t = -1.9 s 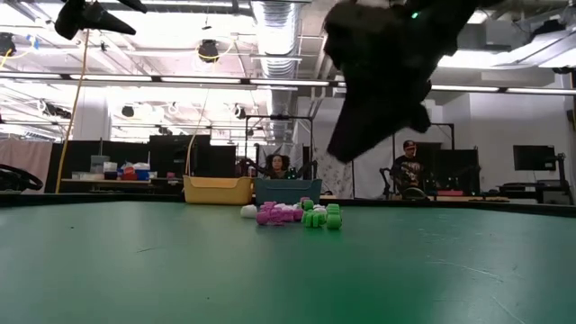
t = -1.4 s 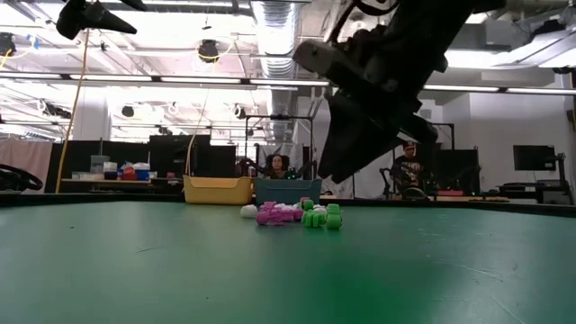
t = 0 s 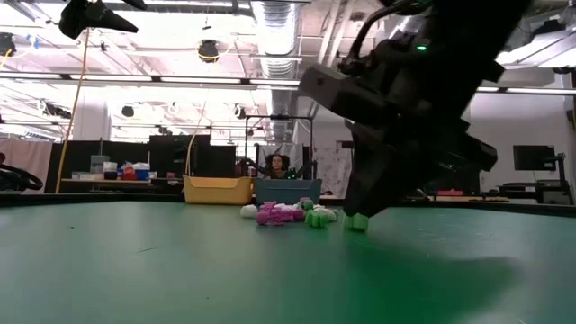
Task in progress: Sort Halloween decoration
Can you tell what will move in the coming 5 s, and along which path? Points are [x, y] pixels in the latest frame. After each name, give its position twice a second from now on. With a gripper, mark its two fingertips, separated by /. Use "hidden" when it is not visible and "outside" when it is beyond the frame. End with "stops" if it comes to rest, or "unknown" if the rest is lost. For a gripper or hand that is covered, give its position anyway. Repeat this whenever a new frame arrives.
green toy skeleton: [356, 221] [356, 221] [354, 222] [353, 222] [353, 222] [334, 191] hidden hidden hidden hidden hidden
robot's right gripper: [350, 212]/[364, 215] [352, 214]/[365, 216] [342, 217]/[361, 219] [360, 232]/[385, 232] [368, 232]/[375, 232] [362, 211]/[362, 211] [424, 30]/[424, 31] outside outside outside outside

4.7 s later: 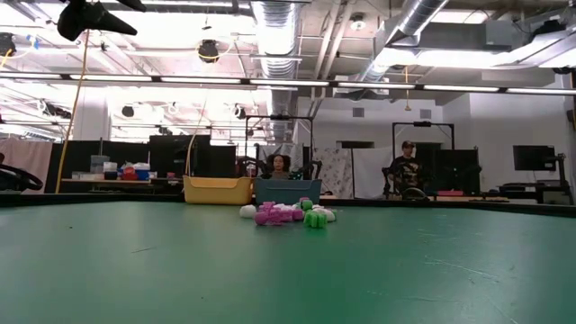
robot's right gripper: outside outside outside outside [367, 134]/[375, 139] [306, 186]/[317, 190] [320, 189]/[331, 192] [300, 187]/[313, 191] [298, 189]/[320, 197] [308, 195]/[351, 207] [294, 209]/[337, 220]

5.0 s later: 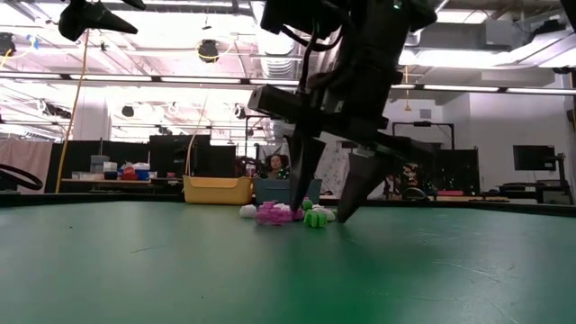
green toy skeleton: [315, 219] [315, 219] [326, 220] [365, 196] [510, 67] hidden hidden hidden hidden hidden hidden
robot's right gripper: [294, 209]/[337, 220] [300, 225]/[339, 233] [318, 230]/[332, 232] [327, 203]/[337, 206] [492, 62]/[495, 74] outside outside outside [349, 105]/[362, 107] [357, 119]/[357, 120] [354, 159]/[353, 158]

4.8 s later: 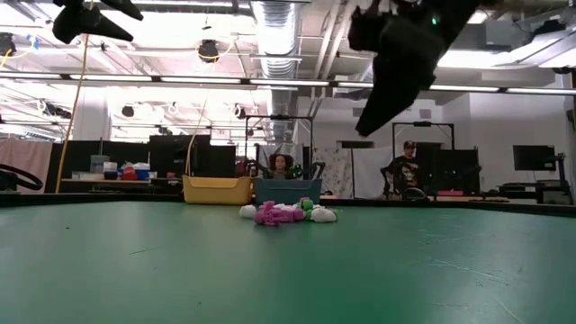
green toy skeleton: [313, 210] [312, 210] [311, 210] hidden hidden hidden [312, 205] [373, 133] hidden hidden hidden
white toy ghost: [324, 215] [322, 215] [316, 215] [307, 214] stops
robot's right gripper: [358, 129]/[360, 133] [346, 202]/[344, 197] [322, 211]/[321, 209] [304, 204]/[305, 202] [315, 225]/[314, 222] [324, 228]/[324, 227] [315, 203]/[315, 203] [381, 131]/[381, 131] outside outside outside

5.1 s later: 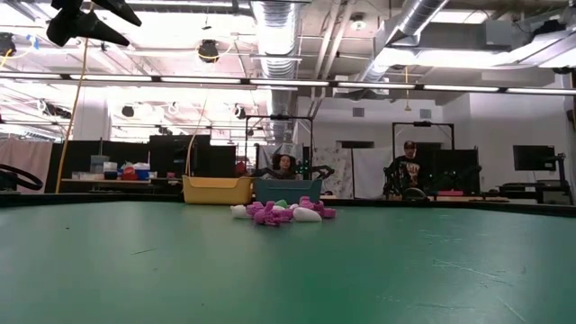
green toy skeleton: [282, 206] [282, 206] [282, 206] [282, 206] [282, 206] hidden hidden [289, 167] [311, 94] hidden hidden
robot's right gripper: outside outside [472, 90]/[475, 109] [276, 136]/[294, 145] [266, 188]/[286, 192] [282, 210]/[298, 211] [292, 209]/[294, 209] [281, 167]/[282, 167] [302, 93]/[303, 94] outside outside

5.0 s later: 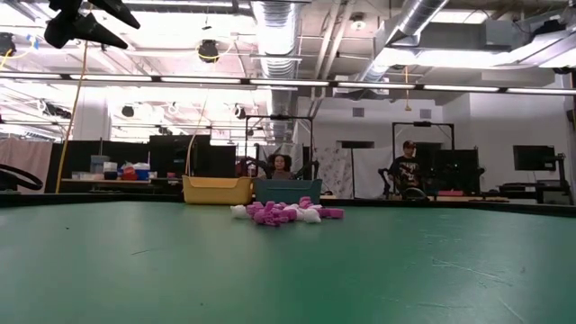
purple toy skeleton: [333, 213] [333, 213] [333, 213] [333, 213] [333, 213] [333, 213] [333, 213] [337, 213] [339, 208] [307, 175] [225, 119]
robot's right gripper: outside outside outside outside [344, 144]/[362, 152] [326, 195]/[344, 200] [330, 197]/[347, 201] [334, 220]/[352, 224] [348, 220]/[351, 220] [322, 177]/[323, 177] [209, 99]/[209, 99]

